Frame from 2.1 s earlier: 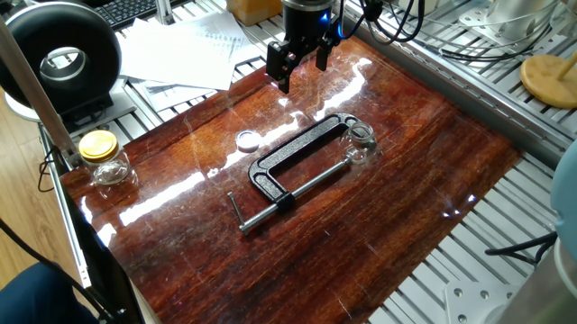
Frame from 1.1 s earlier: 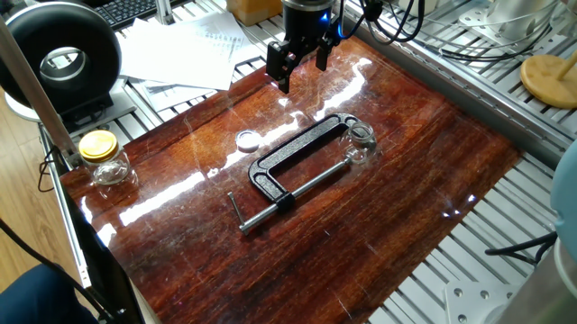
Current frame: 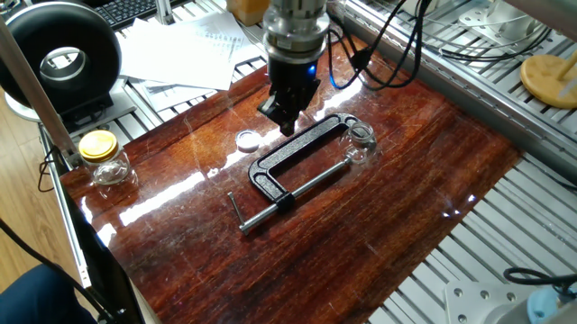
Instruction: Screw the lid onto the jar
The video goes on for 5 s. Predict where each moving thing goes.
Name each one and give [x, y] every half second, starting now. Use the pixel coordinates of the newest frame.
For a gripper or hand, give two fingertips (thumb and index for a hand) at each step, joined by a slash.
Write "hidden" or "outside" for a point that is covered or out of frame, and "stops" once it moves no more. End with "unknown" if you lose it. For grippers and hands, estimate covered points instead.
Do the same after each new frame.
gripper: [288, 133]/[288, 132] [289, 128]/[290, 127] [286, 105]/[287, 105] [286, 95]/[286, 95] [282, 92]/[283, 92] [273, 90]/[273, 89] [253, 104]/[256, 102] [246, 135]/[259, 120] [241, 142]/[253, 126] [238, 140]/[250, 124] [235, 139]/[247, 121]

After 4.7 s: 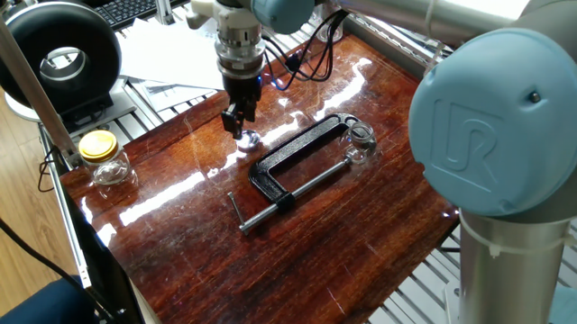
small silver lid: [248, 140] [248, 140] [249, 140] [250, 139] [249, 136] [248, 140] [247, 143] [248, 143] [251, 139] [262, 120] [290, 91]
gripper: [237, 138]/[248, 122] [233, 141]/[245, 124] [234, 147]/[245, 129] [236, 148]/[247, 131] [237, 146]/[248, 128] [235, 148]/[246, 130] [234, 149]/[246, 131] [236, 150]/[246, 134] [243, 147]/[248, 139] [252, 128]/[252, 128] [277, 94]/[277, 93]

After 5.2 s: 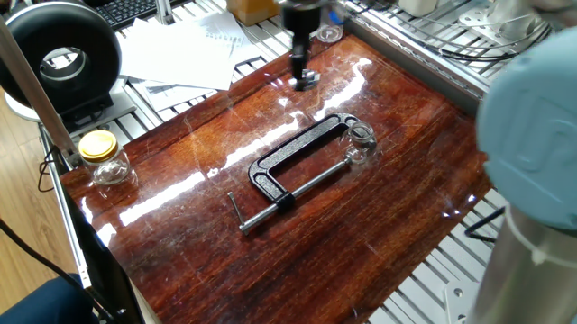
small silver lid: [305, 79] [332, 83] [340, 90] [346, 99] [352, 111] [361, 121] [362, 126] stops
hand on the left: outside outside outside outside outside outside outside [149, 236]/[170, 225] [190, 197]/[207, 187] [203, 154]/[214, 150] [217, 151]/[246, 154]
hand on the right: outside outside outside outside outside outside outside [122, 253]/[144, 221] [187, 226]/[211, 203] [259, 218]/[294, 208] [261, 213]/[293, 205]
gripper: [301, 83]/[301, 83] [331, 90]/[331, 89] [336, 93]/[336, 93] [339, 102]/[339, 101] [348, 112]/[348, 111] [355, 124]/[355, 124] [356, 130]/[356, 129] [355, 131]/[355, 131] stops

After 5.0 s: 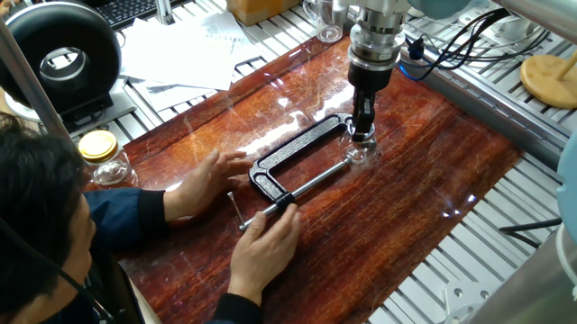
hand on the left: [217, 151]/[246, 154] [219, 152]/[250, 158] [221, 152]/[252, 160] [223, 153]/[253, 162] [223, 154]/[254, 163] [225, 155]/[254, 164] [226, 156]/[255, 166] stops

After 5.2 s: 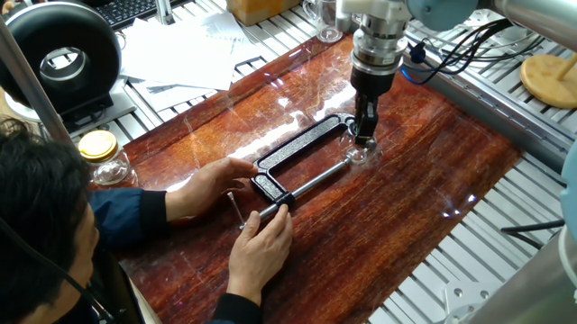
gripper: [358, 141]/[357, 122] [359, 138]/[357, 116] [359, 133]/[358, 109] [357, 135]/[358, 110] [357, 137]/[357, 111] [358, 138]/[350, 112] [365, 137]/[351, 114] [369, 137]/[353, 117] [367, 134]/[355, 120] [365, 133]/[358, 123] [366, 136]/[360, 125]

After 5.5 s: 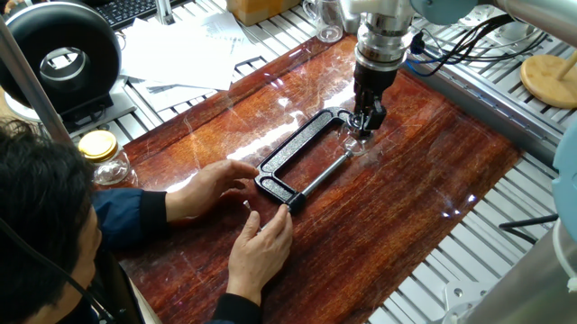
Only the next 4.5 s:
gripper: [365, 136]/[362, 125] [366, 134]/[366, 122] [366, 132]/[367, 117] [362, 138]/[365, 110] [360, 138]/[361, 109] [362, 133]/[349, 109] [367, 128]/[337, 108] [373, 124]/[338, 108] [377, 125]/[342, 111] [376, 128]/[343, 114]

